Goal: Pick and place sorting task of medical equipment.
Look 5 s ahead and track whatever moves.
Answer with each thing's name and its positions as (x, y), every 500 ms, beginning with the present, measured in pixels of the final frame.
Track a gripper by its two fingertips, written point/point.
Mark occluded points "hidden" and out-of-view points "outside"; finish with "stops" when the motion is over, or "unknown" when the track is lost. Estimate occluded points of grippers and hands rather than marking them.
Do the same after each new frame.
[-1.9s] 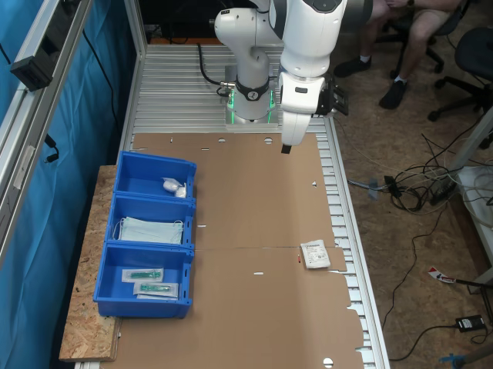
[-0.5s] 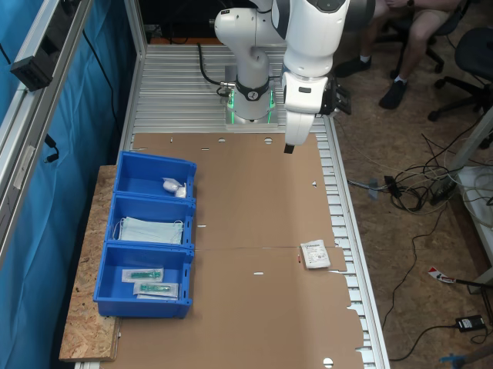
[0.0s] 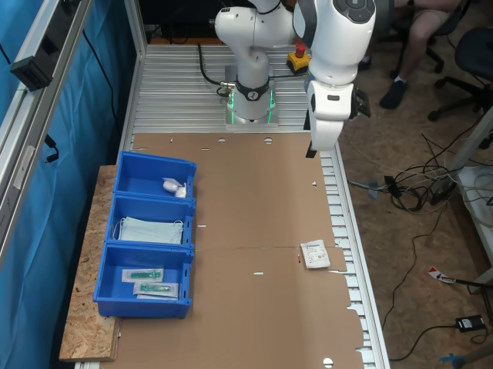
gripper: (309, 156)/(307, 130) (323, 193)/(318, 166) (323, 217)/(317, 189) (324, 236)/(318, 209) (318, 247)/(312, 221) (308, 256)/(304, 231) (315, 259)/(310, 234) (324, 258)/(317, 234) (321, 260)/(315, 236) (319, 265)/(314, 240) (318, 267)/(313, 243)

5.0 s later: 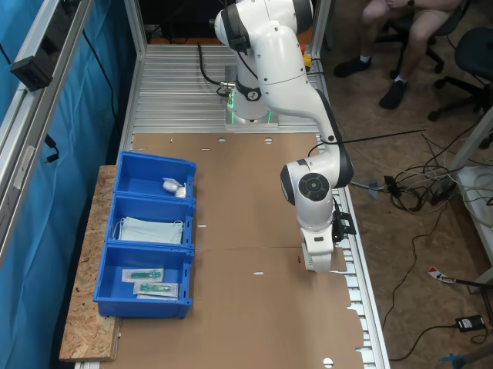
white gauze packet: (316, 256) (317, 258) (317, 257) (317, 257) (317, 256) (317, 256) (312, 249) (295, 225) (245, 185) (201, 158) (184, 158)
gripper: (318, 267)/(313, 243) (319, 268)/(314, 244) (319, 269)/(314, 245) (318, 269)/(313, 245) (317, 265)/(313, 248) (315, 260)/(314, 253) (314, 257)/(314, 254) (294, 235)/(293, 231) (241, 185)/(242, 181) (195, 161)/(198, 157) (181, 160)/(184, 157)

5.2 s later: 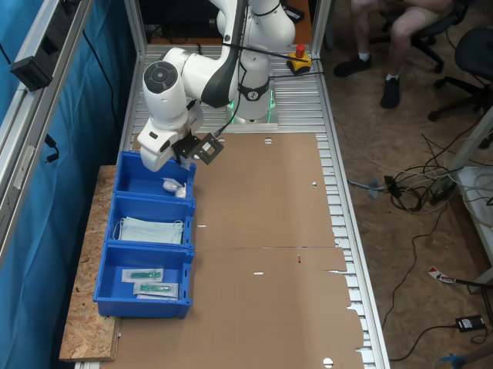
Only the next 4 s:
white gauze packet: (181, 160) (172, 169) (164, 173) (164, 177) (166, 182) (168, 186) stops
gripper: (178, 163)/(181, 160) (169, 171)/(172, 169) (156, 175)/(160, 173) (151, 175)/(155, 174) (151, 175)/(155, 174) (149, 176)/(159, 173) (146, 176)/(172, 167) (179, 172)/(203, 160) (238, 159)/(252, 142)

